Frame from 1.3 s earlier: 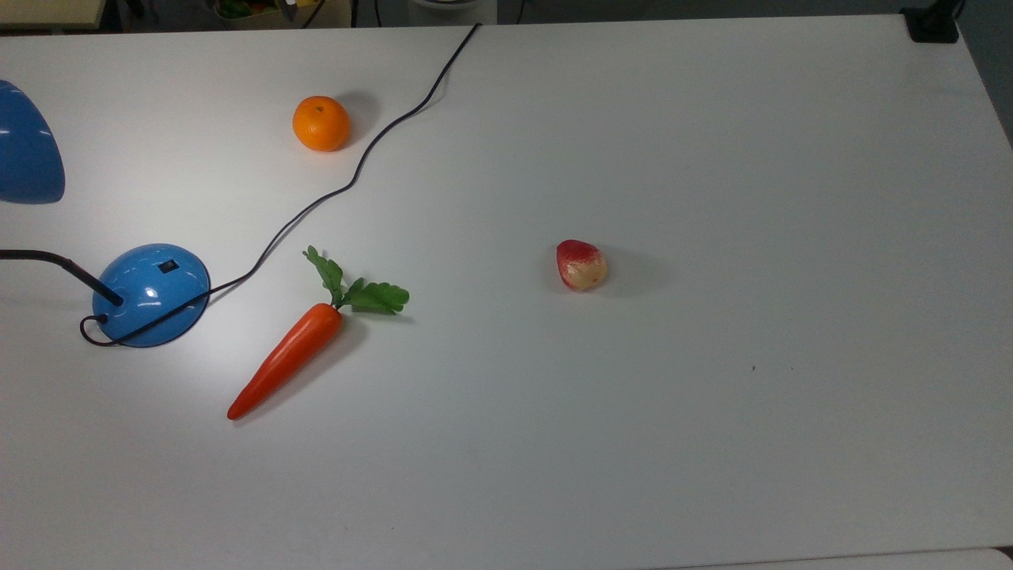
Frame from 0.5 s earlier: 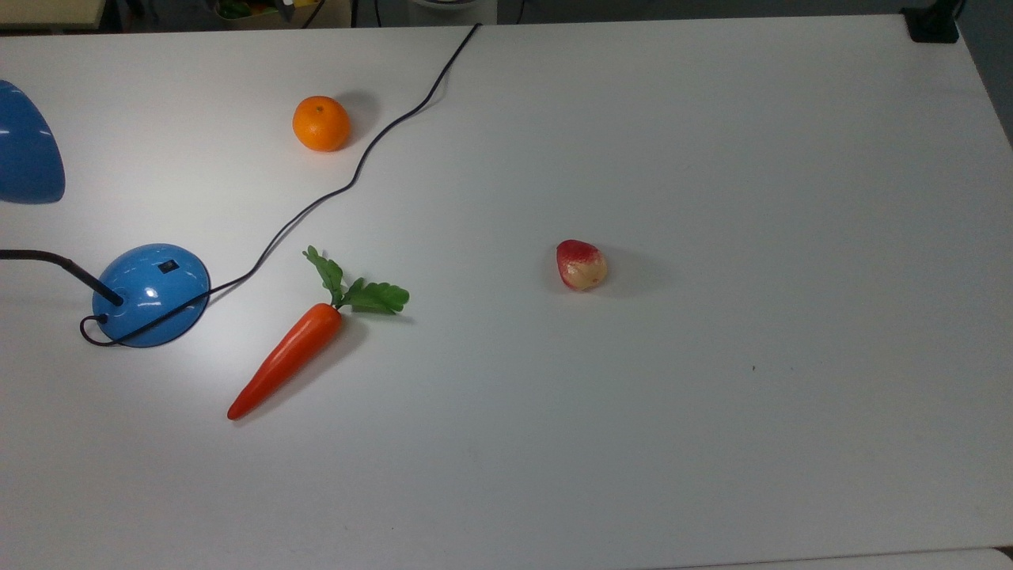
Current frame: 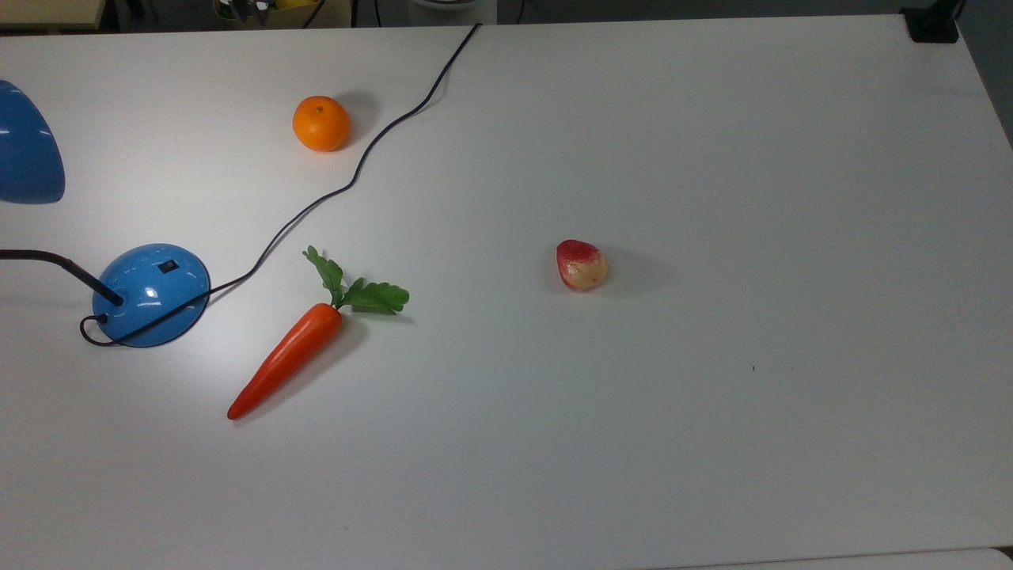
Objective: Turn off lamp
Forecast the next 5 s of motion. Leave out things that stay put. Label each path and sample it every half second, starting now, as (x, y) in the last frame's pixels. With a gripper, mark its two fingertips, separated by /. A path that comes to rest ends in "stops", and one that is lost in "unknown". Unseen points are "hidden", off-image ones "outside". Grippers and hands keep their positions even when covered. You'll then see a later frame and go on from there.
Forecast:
gripper: (239, 17)/(259, 20) (217, 44)/(221, 45) (169, 106)/(172, 108) (165, 185)/(167, 185) (171, 223)/(172, 223) (160, 236)/(160, 236) (160, 250)/(161, 250) (162, 257)/(163, 258) (168, 261)/(169, 261) stops

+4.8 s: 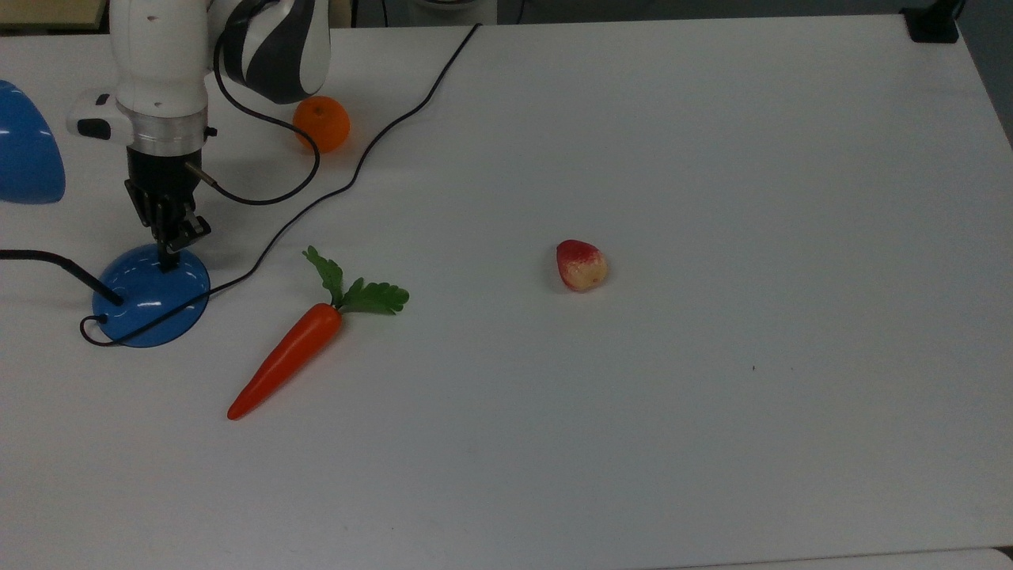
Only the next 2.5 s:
gripper: (171, 262)/(171, 262) (172, 263)/(173, 263) (173, 263)/(173, 263) (192, 259)/(193, 259) (227, 209)/(229, 210) (254, 122)/(268, 126)

